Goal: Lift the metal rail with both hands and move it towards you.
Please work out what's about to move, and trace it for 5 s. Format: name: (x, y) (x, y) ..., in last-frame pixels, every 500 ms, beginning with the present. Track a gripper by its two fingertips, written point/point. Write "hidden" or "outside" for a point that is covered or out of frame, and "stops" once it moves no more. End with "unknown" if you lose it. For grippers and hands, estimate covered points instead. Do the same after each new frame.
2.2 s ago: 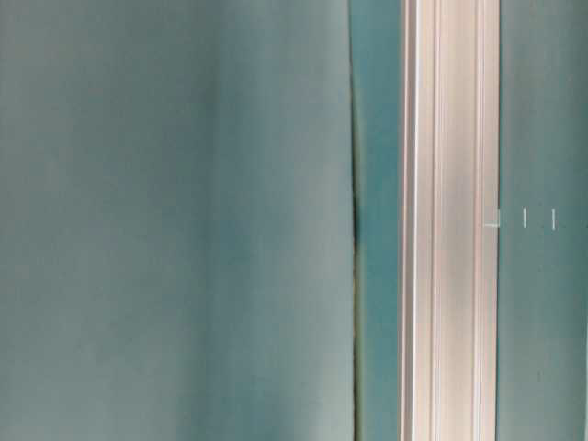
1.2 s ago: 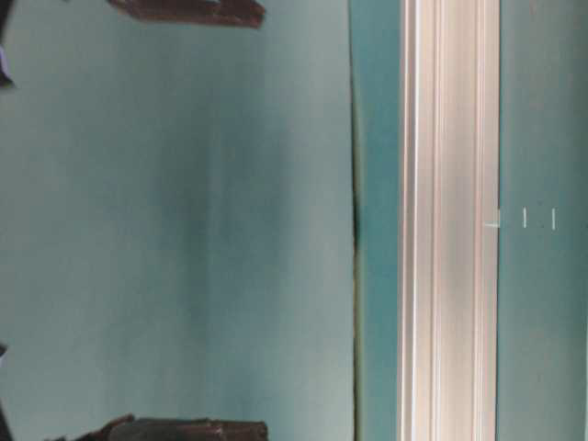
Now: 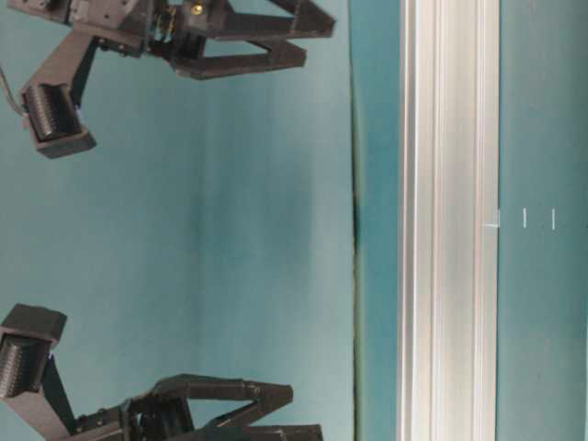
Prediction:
silver metal rail: (448, 222) (448, 222) (448, 222) (448, 222) (448, 222) (448, 222) (448, 222) (366, 222) (263, 221) (161, 221) (26, 213)
left gripper: (321, 434)/(292, 394) (357, 437)/(321, 401) (413, 429)/(370, 394) (460, 422)/(410, 386) (497, 422)/(441, 384) (495, 416)/(448, 388) (493, 410)/(455, 392) (408, 414)/(376, 399) (303, 420)/(276, 405) (197, 427)/(176, 412) (55, 431)/(40, 419)
right gripper: (334, 28)/(306, 58) (366, 27)/(331, 58) (412, 26)/(371, 53) (457, 23)/(411, 49) (496, 18)/(445, 46) (492, 22)/(449, 43) (489, 25)/(454, 39) (404, 19)/(376, 33) (300, 11)/(278, 26) (195, 3)/(180, 20) outside

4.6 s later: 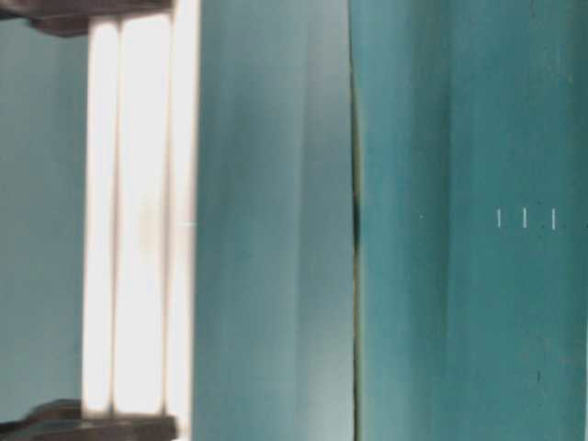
silver metal rail: (141, 220) (0, 211) (0, 212) (0, 213) (110, 224) (259, 228) (353, 227) (408, 226) (455, 226) (499, 226) (510, 224)
left gripper: (176, 428)/(156, 413) (28, 432)/(14, 421) outside outside (129, 439)/(115, 426) (284, 439)/(262, 424) (378, 439)/(349, 426) (440, 439)/(406, 428) (496, 439)/(457, 432) (547, 439)/(504, 432) (556, 439)/(513, 428)
right gripper: (175, 2)/(161, 18) outside outside outside outside (303, 0)/(279, 12) (404, 0)/(373, 8) (456, 0)/(422, 4) (501, 0)/(462, 1) (543, 0)/(502, 0) (555, 0)/(514, 0)

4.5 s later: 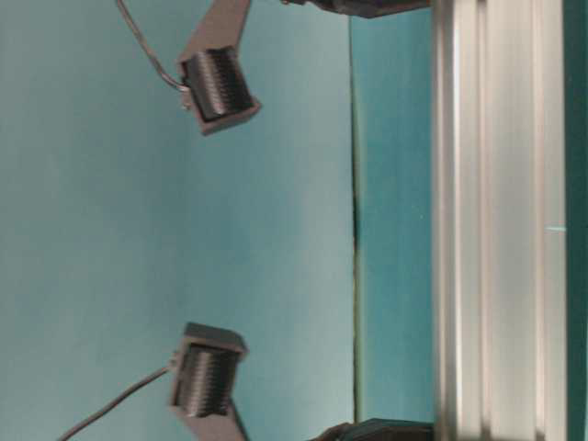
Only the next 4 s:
silver metal rail: (499, 226) (510, 224) (518, 222) stops
left gripper: (547, 439)/(503, 433) (555, 439)/(513, 428) (563, 439)/(520, 425) (564, 439)/(522, 426) (565, 439)/(523, 426) (568, 439)/(515, 421) outside outside outside
right gripper: (542, 0)/(502, 0) (554, 0)/(514, 0) (564, 0)/(524, 0) (566, 0)/(526, 0) (567, 0)/(526, 0) (571, 0)/(521, 0) outside outside outside

